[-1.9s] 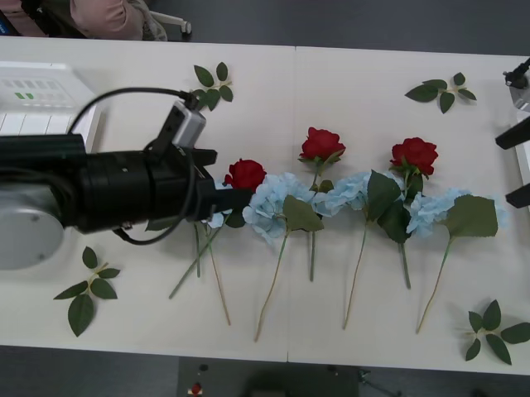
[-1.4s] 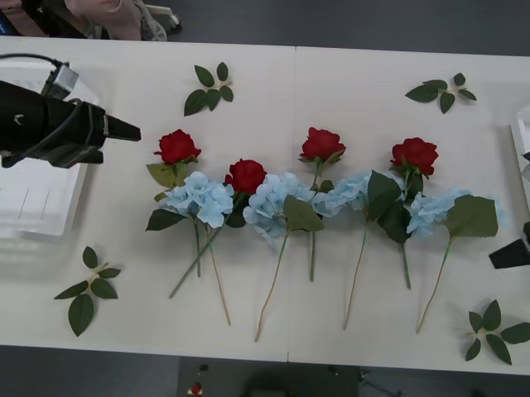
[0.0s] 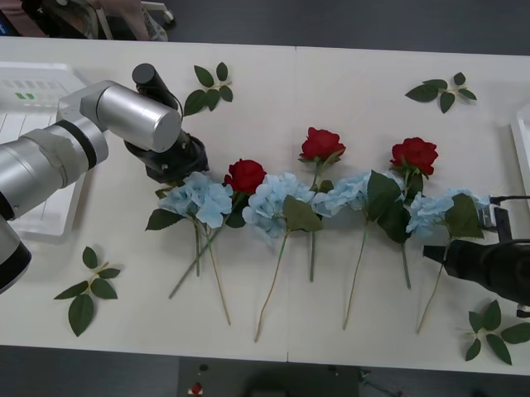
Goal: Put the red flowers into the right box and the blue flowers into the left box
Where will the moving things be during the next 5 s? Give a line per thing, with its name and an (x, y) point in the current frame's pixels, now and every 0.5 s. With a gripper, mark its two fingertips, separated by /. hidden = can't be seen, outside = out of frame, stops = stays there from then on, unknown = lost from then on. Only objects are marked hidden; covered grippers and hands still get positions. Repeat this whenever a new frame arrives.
red rose: (181, 186) (211, 135) (241, 84) (300, 63) (365, 66) (375, 66) stops
blue hydrangea: (449, 234) (445, 212) (442, 191) (444, 154) (482, 97) (498, 133) (491, 157) (484, 166) (481, 178) stops
left gripper: (177, 179)/(184, 159) (211, 132)/(214, 117) (245, 85)/(244, 76) (307, 64)/(304, 60) (375, 66)/(372, 63) (390, 59)/(386, 56) (397, 54)/(392, 52) stops
right gripper: (423, 251)/(443, 251) (426, 230)/(440, 230) (430, 209)/(438, 210) (430, 175)/(435, 177) (470, 122)/(475, 125) (488, 152)/(493, 154) (496, 165)/(501, 166) (465, 180)/(483, 171) (501, 136)/(493, 122) (469, 142)/(464, 120) (395, 171)/(412, 143)

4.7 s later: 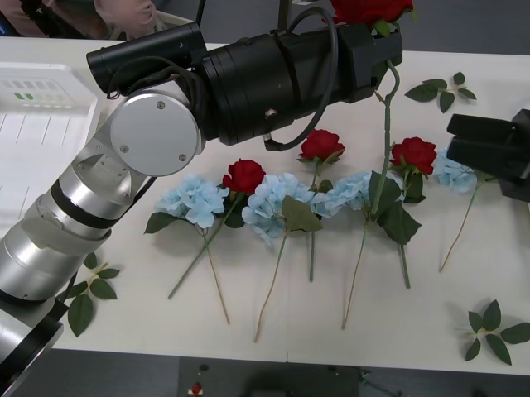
red rose: (378, 66) (378, 66) (377, 65) (376, 65) (391, 68) (471, 87) hidden hidden hidden hidden hidden
red rose: (227, 212) (227, 212) (227, 212) (227, 212) (227, 212) (227, 212) (227, 212) (227, 211) (228, 211) (221, 198) (213, 182)
blue hydrangea: (195, 226) (195, 226) (195, 226) (195, 226) (195, 226) (195, 226) (195, 226) (198, 221) (201, 213) (206, 189) (211, 161)
left gripper: (397, 53)/(393, 51) (397, 53)/(393, 51) (397, 53)/(393, 51) (405, 48)/(386, 58) (402, 53)/(371, 72) (357, 102)/(331, 112) (256, 193)/(239, 184) (206, 232)/(194, 216) (213, 218)/(201, 208) (212, 195)/(203, 187) (209, 170)/(203, 164)
right gripper: (447, 151)/(448, 125) (360, 184)/(388, 155) (326, 183)/(353, 154) (323, 173)/(339, 157) (344, 167)/(351, 164) (438, 185)/(444, 183) outside outside outside outside outside

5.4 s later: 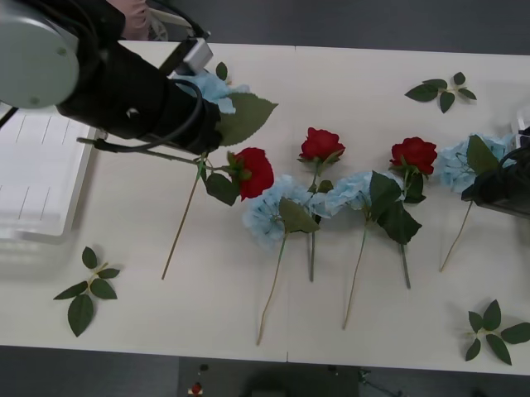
red rose: (207, 170) (230, 167) (236, 170) (236, 170) (237, 170) (245, 168) (237, 146) (225, 120) (212, 115) (201, 179) (200, 179)
blue hydrangea: (215, 139) (221, 135) (219, 165) (224, 163) (228, 161) (237, 156) (229, 120) (218, 77) (210, 62) (208, 139) (181, 147)
blue hydrangea: (480, 180) (483, 184) (486, 181) (480, 138) (466, 57) (442, 31) (425, 31) (412, 33) (401, 34) (401, 33) (403, 30)
left gripper: (207, 150)/(203, 146) (222, 128)/(210, 122) (234, 161)/(211, 148) (239, 208)/(218, 192) (240, 193)/(220, 181) (236, 181)/(229, 175) (225, 147)/(221, 142) (212, 107)/(208, 102) (204, 75)/(195, 67) (224, 78)/(201, 64) (301, 93)/(277, 90)
right gripper: (461, 197)/(483, 190) (468, 207)/(487, 200) (471, 202)/(484, 197) (463, 159)/(468, 159) (447, 86)/(452, 87) (414, 65)/(419, 67) (396, 65)/(401, 66) (382, 66)/(387, 68) (371, 67)/(376, 68) (372, 64)/(377, 66) (374, 62)/(379, 64)

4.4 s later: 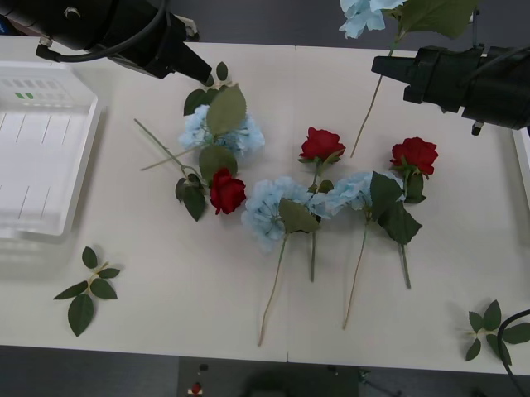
red rose: (412, 194) (412, 194) (412, 194) (412, 194) (412, 194) (412, 194) (412, 194) (412, 194) (412, 194) (413, 200) (435, 187)
blue hydrangea: (215, 136) (181, 147) stops
blue hydrangea: (401, 33) (401, 31) (412, 26) (411, 24) (407, 23) (303, 31) (76, 58) (40, 109) (45, 131) (46, 135) (46, 135)
left gripper: (210, 77)/(186, 60) (282, 84)/(258, 81) (373, 131)/(352, 126) (388, 130)/(370, 125) (378, 123)/(373, 121) (287, 122)/(282, 119) (7, 106)/(3, 101) outside outside outside (175, 161)/(159, 151)
right gripper: (372, 65)/(377, 66) (372, 63)/(377, 65) (381, 58)/(386, 60) (380, 56)/(385, 58) (374, 56)/(380, 59) (369, 59)/(388, 65) (393, 112)/(416, 126) (431, 159)/(447, 153) (413, 172)/(424, 160) (406, 181)/(413, 171) (425, 171)/(429, 164)

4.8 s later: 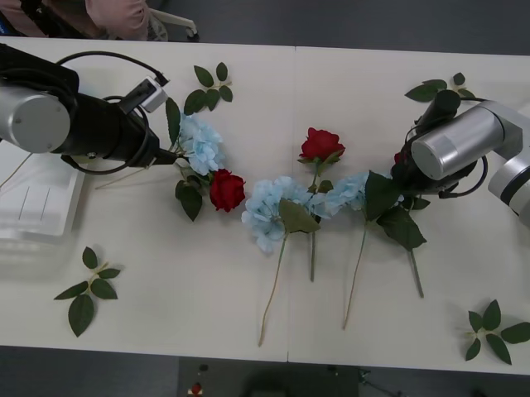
red rose: (413, 204) (467, 161) (509, 126) hidden hidden hidden hidden hidden hidden hidden hidden
blue hydrangea: (181, 147) (181, 148) (179, 145) (141, 119) (19, 85) (9, 144) (7, 156) stops
blue hydrangea: (369, 223) (369, 223) (369, 223) (369, 223) (369, 223) (369, 223) (369, 223) (369, 223) (369, 223) (365, 216) (368, 157)
left gripper: (176, 158)/(158, 151) (174, 164)/(160, 152) (169, 166)/(160, 152) (160, 150)/(156, 144) outside outside (51, 125)/(29, 118) (181, 160)/(171, 137) (172, 170)/(177, 149) (172, 179)/(182, 160) (178, 184)/(182, 173)
right gripper: (403, 185)/(408, 178) (457, 149)/(461, 144) (499, 120)/(503, 117) outside outside (497, 154)/(513, 147) (428, 221)/(446, 213) (349, 244)/(373, 238) (349, 240)/(371, 239) (350, 234)/(362, 235) (361, 176)/(366, 177)

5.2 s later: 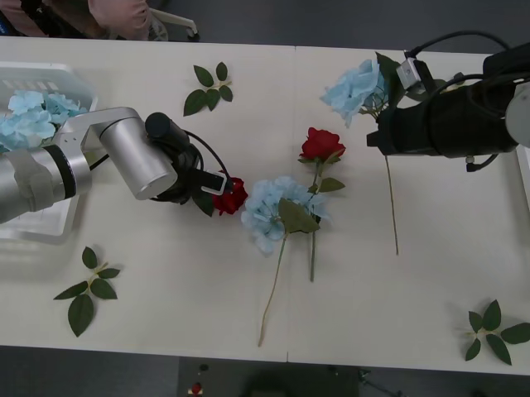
red rose: (200, 187) (199, 144) (117, 105) (267, 57) (387, 47) (395, 50) (391, 53) (403, 50) (402, 45) (422, 41) (483, 50)
blue hydrangea: (371, 120) (341, 66) (350, 61) (409, 107) (435, 151) (434, 164) stops
left gripper: (180, 184)/(181, 179) (175, 149)/(175, 143) (104, 128)/(101, 124) (266, 79)/(262, 76) (386, 72)/(382, 69) (392, 76)/(388, 73) (384, 80)/(380, 78) (400, 77)/(396, 75) (410, 69)/(406, 67) (417, 65)/(389, 73) (365, 94)/(335, 112)
right gripper: (367, 140)/(372, 141) (335, 88)/(340, 90) (343, 82)/(348, 84) (404, 125)/(409, 126) (436, 150)/(442, 150) (440, 138)/(455, 125) (424, 152)/(446, 129) (382, 163)/(406, 142) (349, 147)/(360, 136) (349, 136)/(354, 133) (429, 147)/(434, 145)

